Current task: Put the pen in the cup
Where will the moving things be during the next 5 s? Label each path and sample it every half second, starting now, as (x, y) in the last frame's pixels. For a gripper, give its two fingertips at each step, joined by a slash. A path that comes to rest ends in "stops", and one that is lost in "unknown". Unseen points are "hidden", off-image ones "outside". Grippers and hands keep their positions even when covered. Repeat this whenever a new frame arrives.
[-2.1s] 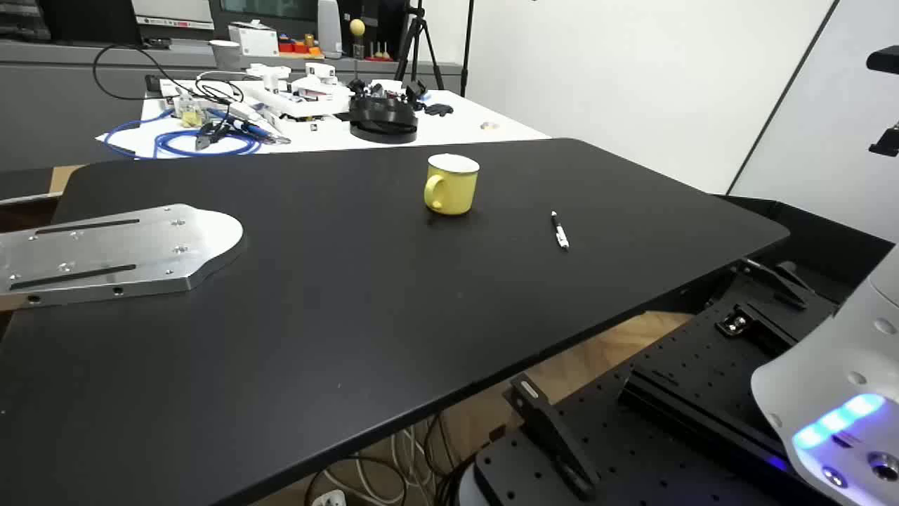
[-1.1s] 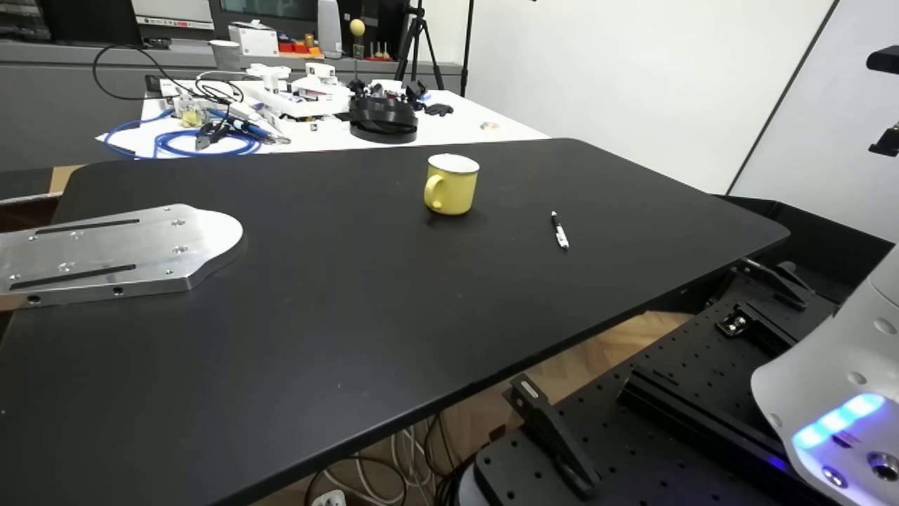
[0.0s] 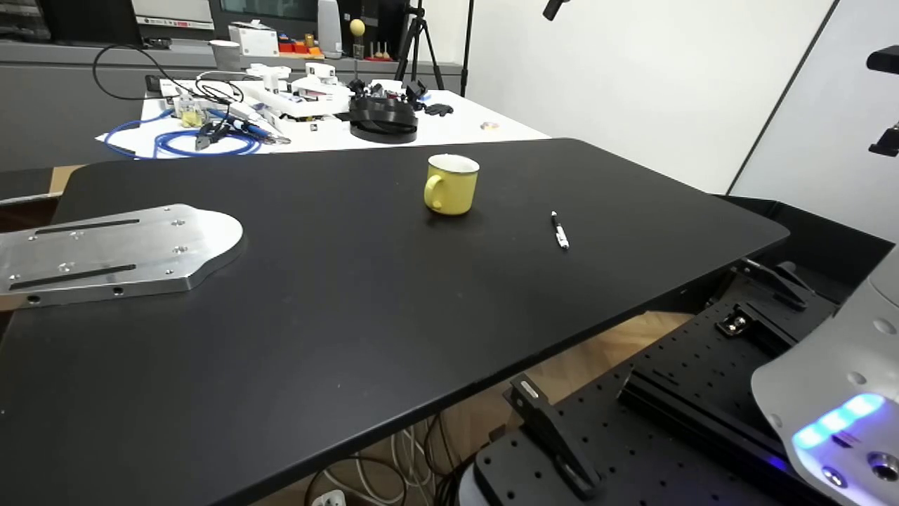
gripper: (545, 15)/outside (568, 54)/(521, 36) (559, 104)/(515, 90) (554, 147)/(510, 135) (550, 160)/(507, 148) (551, 161)/(507, 149) (567, 193)/(523, 184) (573, 215)/(529, 207) (569, 222)/(525, 213) (560, 228)/(529, 221) (550, 225)/(542, 223)

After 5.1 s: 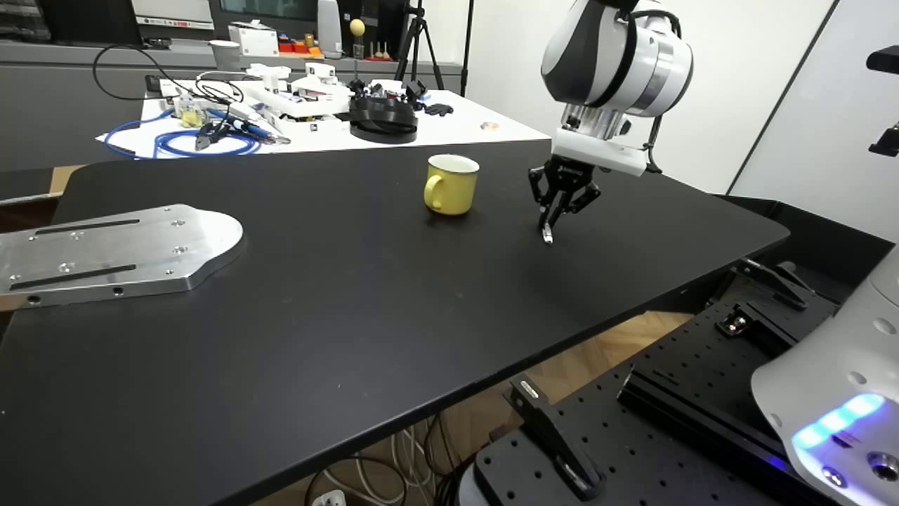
black and white pen: (545, 226) (546, 218) (543, 196) (529, 165) (501, 137) (473, 114) (459, 121) (449, 131) (447, 158) (445, 176) (445, 177)
gripper: (549, 224)/(542, 222) (551, 218)/(546, 216) (551, 203)/(545, 201) (537, 170)/(531, 168) (507, 148)/(501, 146) (476, 120)/(471, 118) (457, 122)/(452, 120) (454, 144)/(450, 142) (455, 155)/(447, 151) (462, 142)/(439, 129) (471, 125)/(441, 107)

